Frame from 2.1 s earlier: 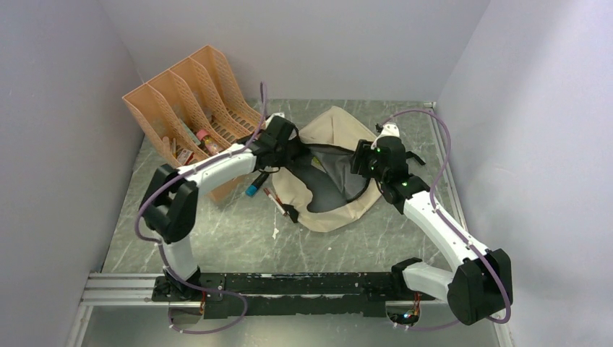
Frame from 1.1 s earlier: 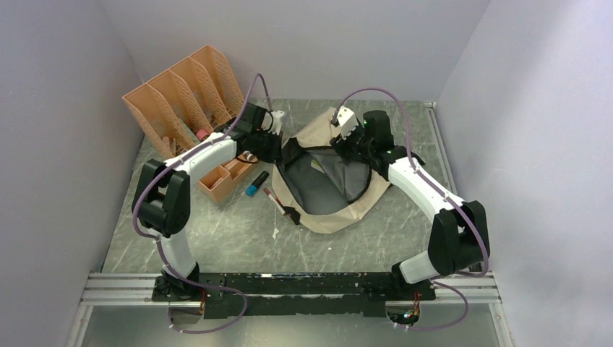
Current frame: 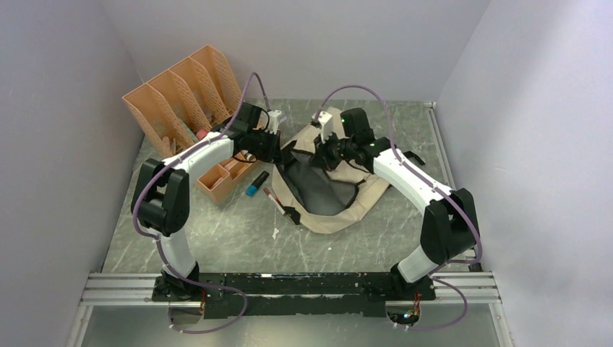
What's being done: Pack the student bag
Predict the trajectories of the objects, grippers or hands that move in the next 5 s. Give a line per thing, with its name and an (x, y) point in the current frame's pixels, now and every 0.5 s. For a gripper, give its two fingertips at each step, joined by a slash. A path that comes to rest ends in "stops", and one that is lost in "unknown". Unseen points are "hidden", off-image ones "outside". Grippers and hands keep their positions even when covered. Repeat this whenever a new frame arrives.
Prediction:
robot's left gripper: (283, 162)/(283, 162) (282, 162)/(282, 162) (281, 166)/(281, 166) (270, 173)/(280, 174) (272, 179)/(285, 177) (282, 195)/(295, 190) (293, 196)/(296, 195) (291, 192)/(291, 192) stops
robot's right gripper: (310, 164)/(310, 164) (293, 180)/(301, 175) (312, 171)/(322, 167) (314, 186)/(325, 181) (316, 188)/(327, 183) (318, 188)/(329, 183) (319, 188)/(331, 184) (317, 191)/(325, 187) (306, 201)/(311, 199) (291, 193)/(298, 191) (303, 181)/(314, 178)

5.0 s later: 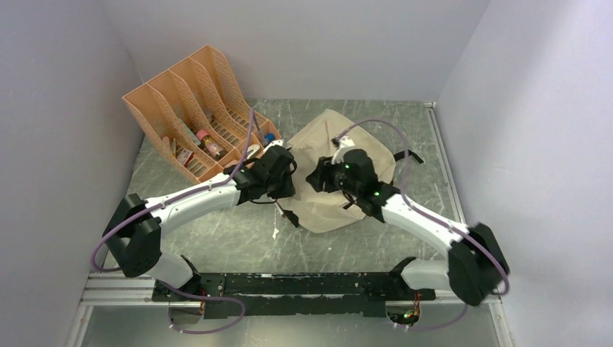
robot's left gripper: (290, 191)/(295, 191) (291, 166)/(311, 169) (340, 195)/(356, 206) (345, 195)/(360, 202) (341, 195)/(356, 199) (345, 195)/(349, 196) (349, 193)/(349, 193) (352, 191)/(352, 191) (349, 186)/(349, 186) (349, 186)/(349, 186) (344, 185)/(349, 186)
robot's right gripper: (307, 178)/(318, 175) (362, 172)/(381, 183) (373, 194)/(390, 208) (369, 195)/(383, 208) (368, 193)/(381, 205) (368, 193)/(381, 205) (368, 195)/(381, 206) (364, 196)/(378, 208) (360, 194)/(373, 201) (356, 194)/(369, 206) (357, 197)/(358, 199)

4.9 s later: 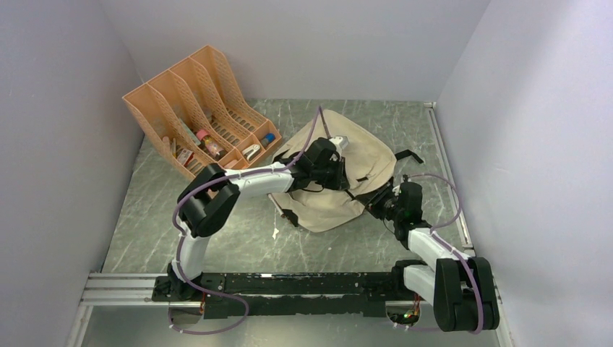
robot's left gripper: (346, 186)/(349, 186) (333, 178)/(344, 178) (339, 198)/(350, 197) (342, 194)/(352, 193) (347, 190)/(347, 190) (348, 185)/(348, 185) (350, 181)/(351, 181) (351, 180)/(351, 180) (345, 182)/(348, 182) (333, 187)/(344, 189) (338, 206)/(338, 207)
robot's right gripper: (357, 196)/(359, 200) (355, 196)/(356, 196) (355, 195)/(355, 196) (355, 197)/(356, 197) (355, 197)/(356, 197) (356, 197)/(356, 198) (353, 195)/(357, 200) (352, 190)/(357, 199) (354, 191)/(354, 192) stops

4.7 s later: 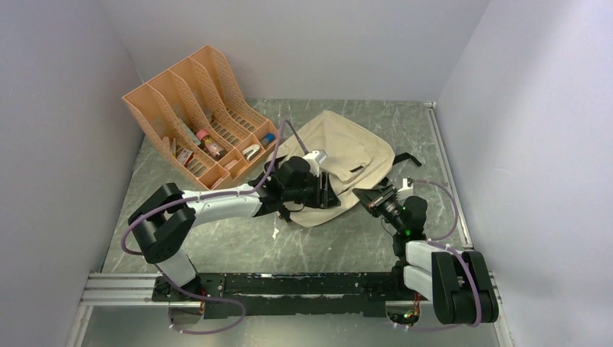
robot's left gripper: (331, 201)/(340, 202) (336, 210)/(337, 210) (328, 208)/(341, 212) (325, 193)/(338, 195) (332, 194)/(343, 196) (340, 191)/(345, 191) (343, 192)/(344, 192) (337, 186)/(341, 187) (334, 187)/(341, 187) (339, 186)/(341, 186) (341, 185)/(341, 185)

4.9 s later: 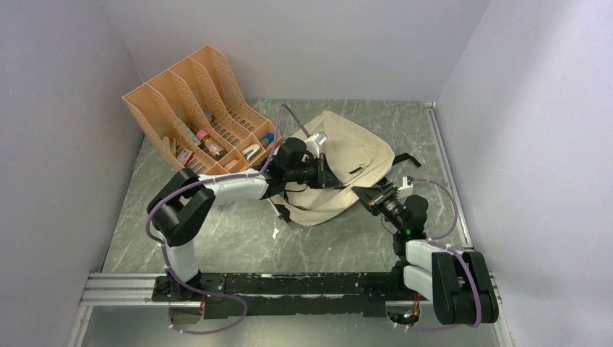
robot's left gripper: (341, 185)/(341, 185) (332, 189)/(333, 189) (307, 185)/(307, 185) (283, 178)/(283, 178) (266, 170)/(269, 171) (294, 180)/(301, 183) (310, 212)/(317, 216) (317, 228)/(322, 231) (316, 230)/(320, 232) (319, 232)/(323, 234) (314, 228)/(324, 235)
robot's right gripper: (353, 187)/(353, 188) (353, 187)/(353, 187) (359, 185)/(360, 186) (366, 185)/(366, 186) (373, 187)/(374, 188) (363, 187)/(377, 202) (352, 190)/(363, 209) (330, 200)/(342, 215) (336, 206)/(349, 220) (332, 218)/(341, 230) (337, 225)/(337, 225)

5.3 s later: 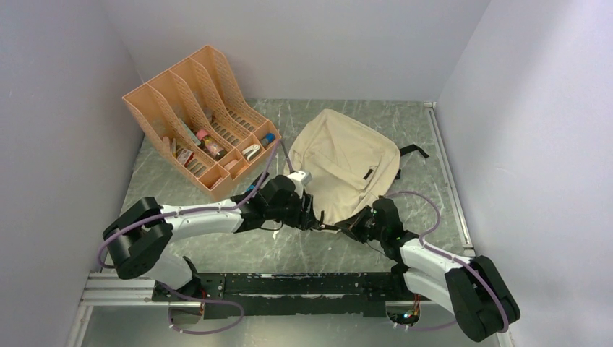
robot's left gripper: (304, 218)/(317, 223) (316, 212)/(326, 216) (316, 213)/(328, 217) (322, 219)/(331, 223) (327, 221)/(327, 221) (320, 212)/(320, 212) (294, 191)/(294, 191) (282, 163)/(282, 163) (291, 161)/(291, 161) stops
robot's right gripper: (337, 225)/(338, 226) (337, 225)/(337, 225) (337, 225)/(337, 225) (337, 225)/(338, 225) (337, 225)/(338, 225) (338, 225)/(338, 225) (343, 223)/(344, 224) (351, 213)/(357, 218) (338, 191)/(354, 194) (329, 173)/(344, 169) (290, 194)/(303, 183)

